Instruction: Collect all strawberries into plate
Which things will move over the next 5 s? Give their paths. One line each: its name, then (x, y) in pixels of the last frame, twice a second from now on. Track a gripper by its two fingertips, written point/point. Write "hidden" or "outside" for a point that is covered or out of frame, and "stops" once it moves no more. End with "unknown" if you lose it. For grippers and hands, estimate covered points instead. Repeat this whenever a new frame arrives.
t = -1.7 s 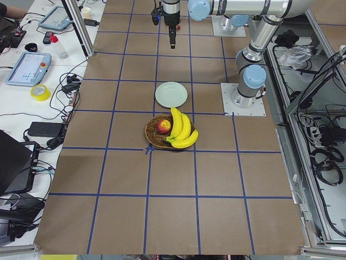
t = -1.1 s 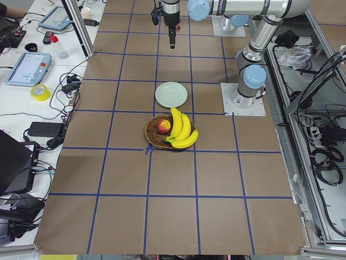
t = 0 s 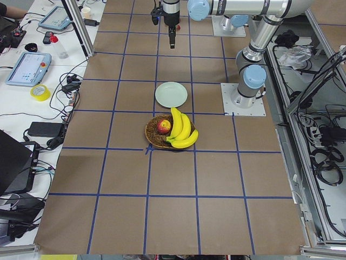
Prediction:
robot's right gripper: outside outside outside (163, 5)/outside (165, 19)/(166, 14) (166, 25)/(167, 20) (168, 26)/(168, 21) (168, 25)/(168, 22) (164, 24)/(164, 21) (163, 33)/(163, 31) (163, 51)/(163, 48)

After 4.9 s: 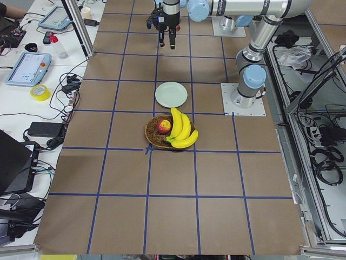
dark red strawberry: (163, 44) (163, 51) (164, 58) (165, 65) stops
robot's right gripper: (164, 45)/(164, 43) (164, 62)/(165, 60) (166, 66)/(166, 64) (165, 67)/(167, 62) (162, 54)/(164, 48) (161, 33)/(164, 27) (168, 28)/(169, 22) (174, 30)/(174, 24) (177, 30)/(177, 25) stops

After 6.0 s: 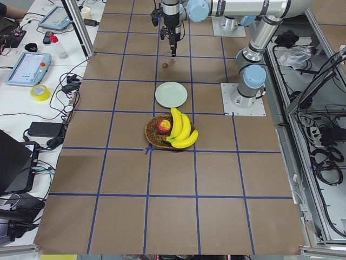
red strawberry: (174, 55) (176, 58) (177, 61) stops
robot's right gripper: (174, 56)/(175, 53) (177, 61)/(177, 58) (179, 62)/(179, 58) (177, 55)/(177, 47) (173, 35)/(173, 28) (172, 23)/(172, 16) (176, 17)/(177, 10) (180, 21)/(182, 17) (181, 23)/(182, 19) (180, 21)/(181, 19) (178, 24)/(178, 22)

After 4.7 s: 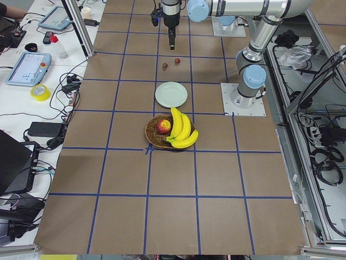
red strawberry: hidden hidden (175, 47) (176, 59) (177, 64) (177, 70) (178, 71) stops
robot's right gripper: (180, 21)/(181, 19) (176, 30)/(176, 28) (178, 49)/(178, 47) (179, 61)/(179, 59) (181, 70)/(180, 67) (180, 73)/(180, 70) (182, 74)/(181, 71) (183, 74)/(182, 71) (184, 74)/(182, 70) (184, 73)/(181, 66) (180, 55)/(178, 47)

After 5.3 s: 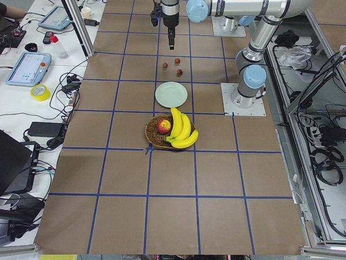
red strawberry: (180, 72) (180, 72) (180, 72) (180, 72) (180, 72) (180, 72) (180, 72) (180, 72) (178, 71) (176, 70) (165, 71)
robot's left gripper: (172, 50)/(172, 40) (171, 51)/(171, 40) (170, 51)/(169, 40) (172, 54)/(171, 43) (179, 61)/(179, 51) (183, 69)/(183, 60) (182, 74)/(182, 64) (182, 75)/(182, 66) (183, 75)/(183, 70) (181, 73)/(181, 71) (176, 71)/(176, 69)
robot's right gripper: (174, 40)/(173, 32) (168, 17)/(167, 8) (164, 0)/outside outside outside outside outside stops

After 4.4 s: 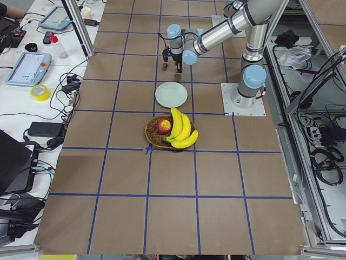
red strawberry: (177, 70) (167, 71) (156, 71) (145, 71) stops
robot's left gripper: (182, 73)/(182, 72) (176, 71)/(176, 69) (174, 80)/(174, 80) (174, 85)/(174, 85) (174, 85)/(174, 85) (173, 84)/(173, 84) (168, 81)/(167, 75) (161, 74)/(158, 63) (155, 75)/(151, 65) (152, 76)/(146, 66) (151, 76)/(145, 67)

